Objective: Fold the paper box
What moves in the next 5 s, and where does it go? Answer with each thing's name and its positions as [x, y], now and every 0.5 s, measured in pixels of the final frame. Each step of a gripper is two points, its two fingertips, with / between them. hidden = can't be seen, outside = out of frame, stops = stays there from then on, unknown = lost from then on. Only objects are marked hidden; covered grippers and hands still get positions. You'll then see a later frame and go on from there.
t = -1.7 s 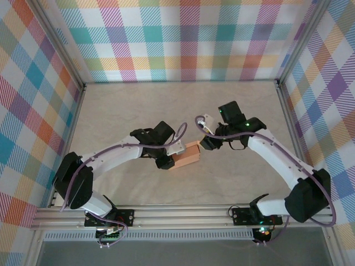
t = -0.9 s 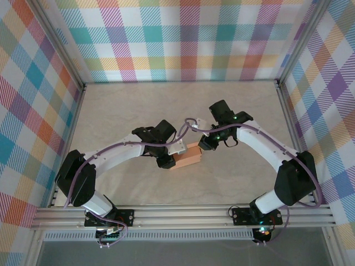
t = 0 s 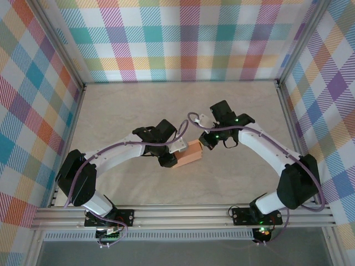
robot's left gripper: [170, 156]/[173, 162] [172, 156]/[175, 162] [173, 156]/[176, 162] [173, 157]/[176, 162] [172, 155]/[178, 164] [169, 142]/[183, 152] [161, 147]/[170, 150] [162, 150]/[166, 152] [164, 150]/[164, 150] stops

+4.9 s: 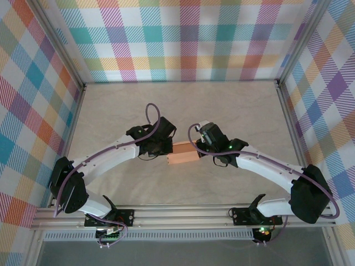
robot's left gripper: [166, 149]/[166, 149] [165, 150]/[165, 150] [165, 151]/[165, 151] [165, 151]/[165, 151] [166, 151]/[166, 151] [166, 151]/[166, 151] [165, 151]/[165, 151] [161, 153]/[166, 153] [155, 157]/[168, 157] [158, 148]/[167, 145] [161, 152]/[165, 150]
robot's right gripper: [200, 142]/[200, 142] [198, 142]/[199, 142] [197, 148]/[203, 145] [196, 138]/[211, 137] [196, 139]/[202, 141] [196, 140]/[200, 142] [195, 142]/[198, 144] [196, 143]/[199, 144] [195, 143]/[198, 145] stops

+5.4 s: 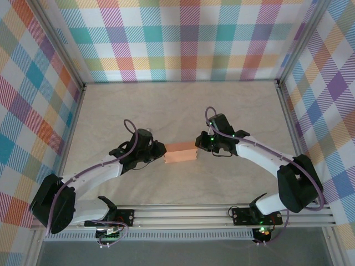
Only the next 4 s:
orange paper box: [181, 152] [181, 152] [181, 151] [181, 152] [181, 147] [181, 139] stops
robot's left gripper: [163, 151]/[164, 150] [150, 147]/[168, 143] [166, 138]/[177, 152] [170, 147]/[172, 155] [168, 142]/[170, 150] [172, 133]/[173, 142] [167, 133]/[172, 150] [121, 128]/[140, 133] [115, 134]/[134, 134]
robot's right gripper: [196, 145]/[196, 145] [194, 138]/[206, 141] [202, 137]/[214, 142] [207, 139]/[219, 144] [208, 139]/[220, 144] [209, 141]/[221, 146] [212, 136]/[229, 142] [231, 128]/[251, 128] [235, 130]/[254, 130]

